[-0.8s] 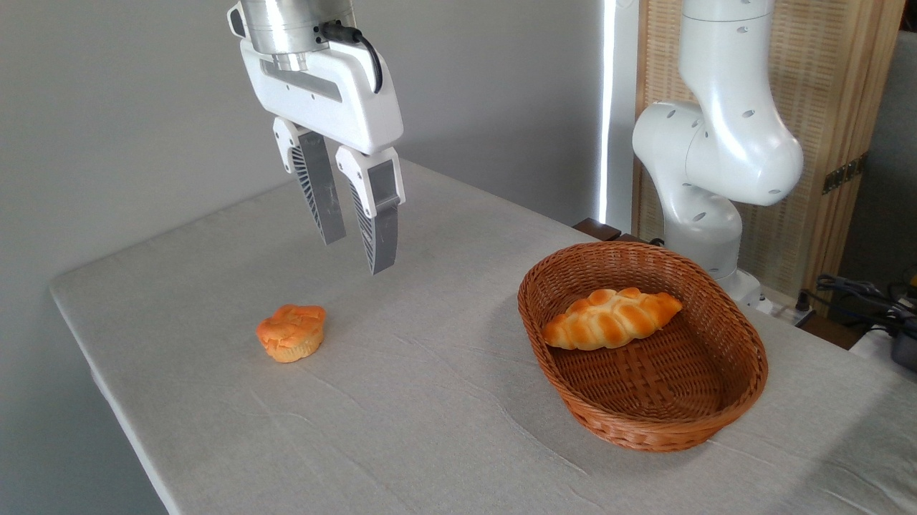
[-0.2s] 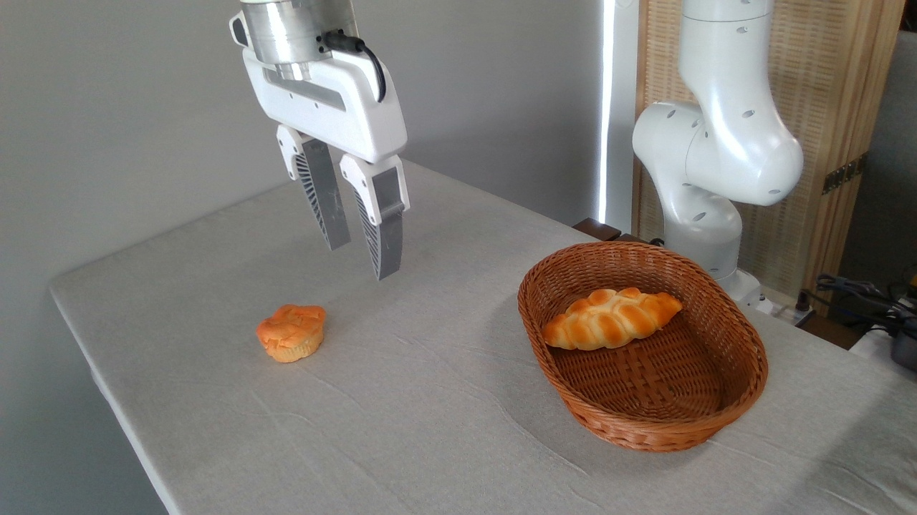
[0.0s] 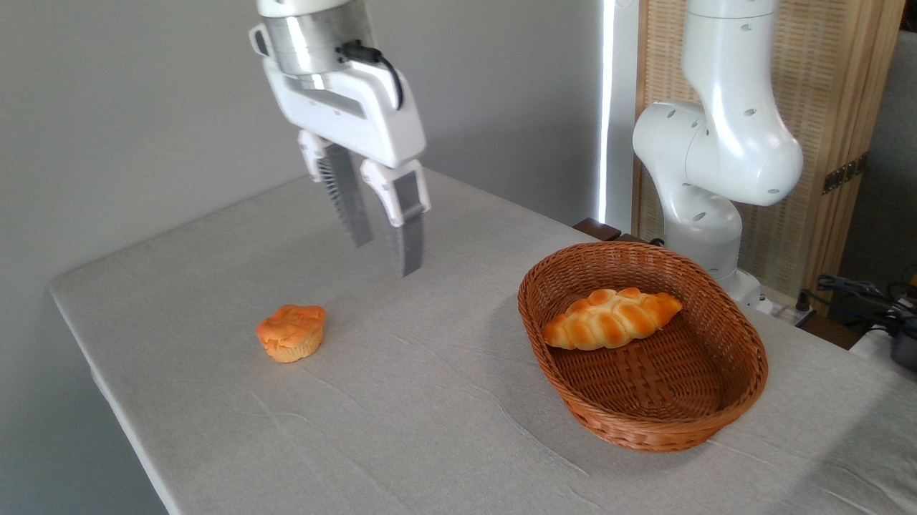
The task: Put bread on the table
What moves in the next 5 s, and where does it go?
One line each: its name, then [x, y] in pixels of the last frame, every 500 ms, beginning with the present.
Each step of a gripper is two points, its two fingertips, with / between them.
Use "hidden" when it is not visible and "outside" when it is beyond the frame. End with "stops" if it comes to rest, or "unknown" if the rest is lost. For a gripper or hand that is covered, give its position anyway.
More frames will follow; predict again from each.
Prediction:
braided bread loaf: [612, 319] [612, 319] [612, 319] [612, 319] [612, 319] [612, 319] [622, 316] [618, 300] [529, 268] [403, 319] [362, 354]
robot gripper: [364, 243]/[411, 272] [468, 254]/[507, 286] [558, 266]/[591, 303] [584, 287]/[620, 328] [583, 299]/[617, 341] [584, 309]/[612, 343] [595, 312]/[617, 338] [593, 294]/[612, 320] [509, 261]/[528, 286] [382, 313]/[406, 335] [335, 346]/[370, 374]

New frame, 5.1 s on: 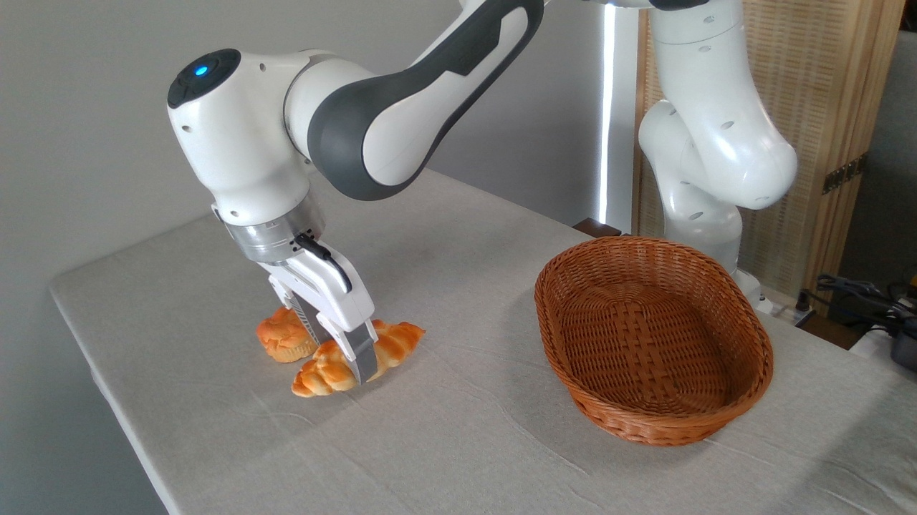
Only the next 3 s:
robot gripper: [330, 351]/[367, 381] [331, 342]/[378, 369] [323, 328]/[376, 353] [321, 264]/[371, 296] [326, 226]/[375, 261] [331, 239]/[383, 269] [332, 243]/[384, 273]

